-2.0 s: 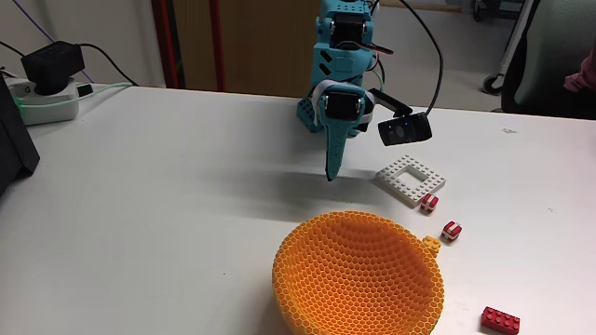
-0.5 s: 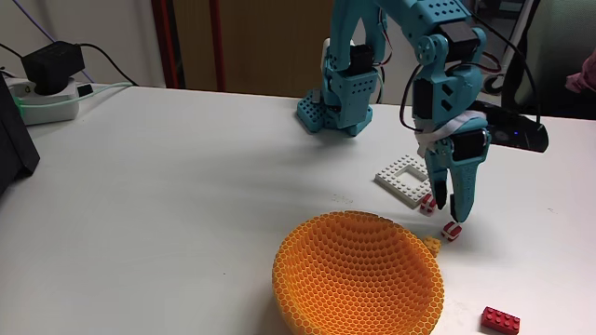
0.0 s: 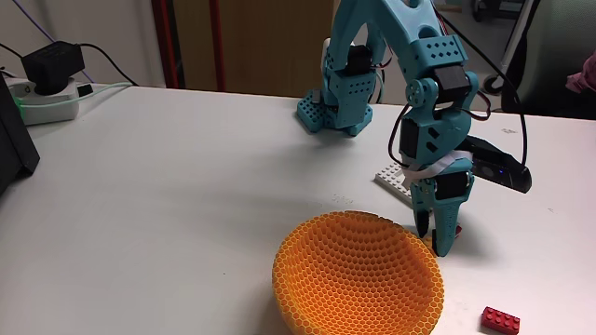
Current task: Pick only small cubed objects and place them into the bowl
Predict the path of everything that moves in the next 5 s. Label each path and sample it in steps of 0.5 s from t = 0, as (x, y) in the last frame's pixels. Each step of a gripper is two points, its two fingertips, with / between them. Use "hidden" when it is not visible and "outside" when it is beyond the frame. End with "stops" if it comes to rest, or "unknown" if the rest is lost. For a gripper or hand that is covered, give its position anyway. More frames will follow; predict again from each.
small yellow brick: (431, 247) (431, 246) (473, 173) (371, 268) (349, 289) (348, 292) (347, 295) (347, 295) (347, 295) (348, 292) (350, 286)
red and white striped cube: (452, 231) (452, 231) (452, 231) (452, 231) (452, 231) (452, 231) (452, 231) (449, 229) (450, 203) (389, 244) (349, 306)
teal robot gripper: (422, 236)/(441, 256) (427, 240)/(440, 256) (473, 167)/(490, 175) (385, 230)/(398, 240) (391, 237)/(405, 249) (419, 230)/(437, 243) (448, 222)/(468, 237) (446, 224)/(460, 235) (446, 200)/(459, 210) (420, 198)/(435, 208) (436, 188)/(460, 199)

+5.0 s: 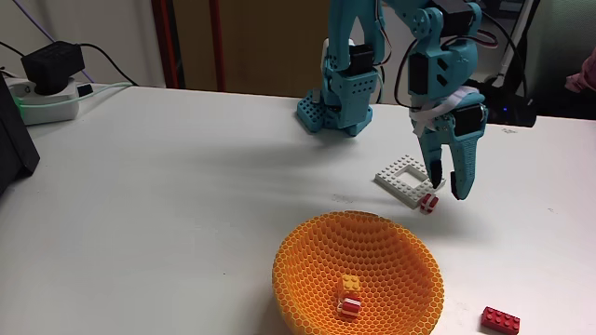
red and white striped cube: (428, 203) (428, 203) (430, 203) (436, 207) (398, 225) (398, 226) (398, 227) hidden hidden hidden hidden
white square studded frame: (411, 180) (411, 180) (410, 180) (411, 181) (392, 168) stops
teal robot gripper: (436, 188)/(460, 199) (430, 191)/(454, 203) (426, 195)/(446, 205) (438, 200)/(447, 205) (425, 203)/(440, 211) (412, 208)/(435, 223) (402, 220)/(421, 233) (393, 224)/(412, 237) (385, 222)/(406, 237) (378, 223)/(398, 236) (375, 223)/(391, 232)

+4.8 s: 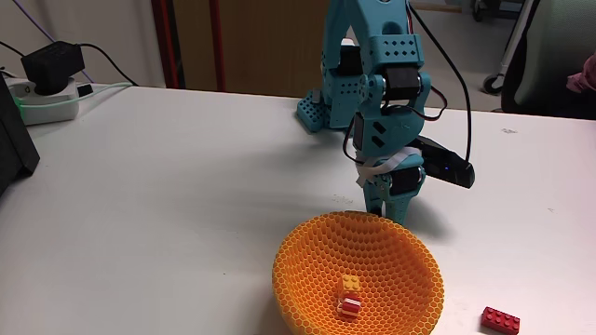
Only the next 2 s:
small yellow brick: (350, 286) (350, 286) (350, 286) (344, 288) (338, 290)
red and white striped cube: hidden (380, 219) (387, 196) (375, 248) (362, 299)
teal robot gripper: (375, 227)/(392, 235) (375, 217)/(388, 226) (381, 195)/(392, 203) (361, 182)/(368, 187) (341, 169)/(345, 172)

